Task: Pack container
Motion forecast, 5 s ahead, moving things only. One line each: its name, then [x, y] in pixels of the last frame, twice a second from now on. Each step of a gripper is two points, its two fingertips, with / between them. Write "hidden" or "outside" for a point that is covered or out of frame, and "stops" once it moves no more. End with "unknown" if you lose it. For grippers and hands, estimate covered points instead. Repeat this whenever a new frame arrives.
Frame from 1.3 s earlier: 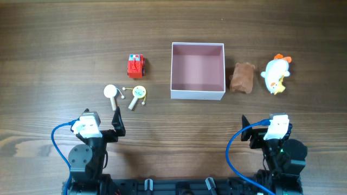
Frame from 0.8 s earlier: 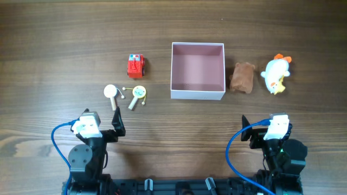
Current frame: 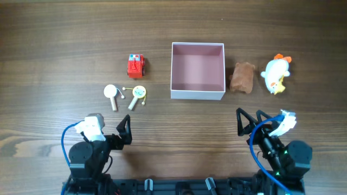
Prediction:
brown plush bear: [242, 77] [242, 77] [242, 77] [242, 77] [209, 65] [186, 64] [185, 67] stops
white plush duck: [277, 74] [277, 74] [277, 74] [277, 74] [277, 74] [277, 74] [277, 74] [277, 74] [277, 74] [271, 64] [228, 56]
robot's left gripper: [103, 118]/[128, 117] [95, 88]/[122, 81] [101, 85]/[126, 78] stops
robot's right gripper: [239, 110]/[257, 111] [256, 62]/[283, 70] [240, 64]/[263, 70] [241, 78]/[244, 79] [216, 52]/[221, 51] [181, 67]/[185, 67] [190, 44]/[212, 41] [269, 40]/[296, 48] [269, 66]/[292, 75] [275, 79]/[278, 80] [219, 52]/[223, 52]

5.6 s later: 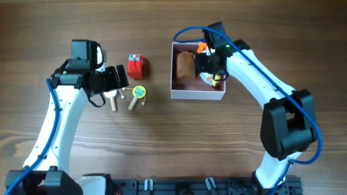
red toy truck: [136, 66] [136, 66] [136, 66] [136, 66] [136, 66] [143, 66] [179, 65] [202, 70] [204, 83] stops
robot's left gripper: [100, 85]/[126, 78] [100, 85]/[126, 78] [109, 79]/[133, 71] [119, 54]/[144, 50] [126, 70]/[148, 70] [130, 71]/[145, 72] [149, 52]/[164, 56] [196, 69]/[200, 84] [196, 63]/[203, 88] [138, 69]/[164, 83] [124, 108]/[143, 107]
robot's right gripper: [197, 66]/[215, 67] [254, 30]/[284, 38] [285, 48]/[306, 66] [285, 47]/[306, 64] stops

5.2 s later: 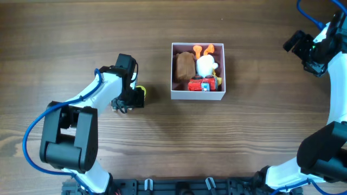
yellow rattle drum: [137, 96] [135, 95] [163, 85] [191, 74] [220, 64] [217, 70] stops
white rattle drum: [112, 95] [112, 95] [112, 95] [112, 95] [112, 95] hidden hidden hidden hidden [112, 95] [175, 53]
robot's left gripper: [126, 106]/[142, 106] [133, 105]/[135, 105] [158, 79]/[159, 79] [198, 66]/[199, 67] [218, 73]/[220, 73] [209, 68]/[222, 68] [124, 78]/[138, 75] [111, 110]/[125, 105] [113, 108]/[123, 106] [118, 108]/[120, 107] [175, 66]/[175, 66]

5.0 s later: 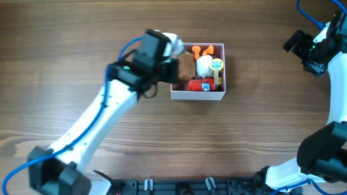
white rattle drum: [175, 53] hidden [203, 64] stops
robot's left gripper: [175, 66]/[175, 66] [203, 77]/[205, 78] [192, 72]/[216, 78] [138, 69]/[167, 70] [45, 93]/[77, 75] stops
robot's right gripper: [285, 45]/[306, 62] [285, 45]/[306, 62] [285, 45]/[306, 62] [285, 45]/[306, 62] [285, 45]/[306, 62] [285, 45]/[306, 62] [242, 38]/[272, 44] [255, 74]/[287, 79] [248, 107]/[276, 110] [250, 110]/[276, 115] [250, 111]/[276, 115]

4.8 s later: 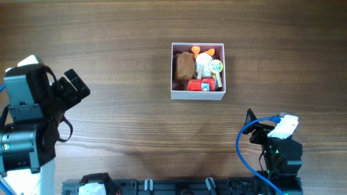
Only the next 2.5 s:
robot's left gripper: [46, 95]/[77, 77] [46, 95]/[77, 77] [50, 80]/[83, 68] [104, 104]/[129, 107] [109, 106]/[134, 111] [110, 106]/[135, 112]

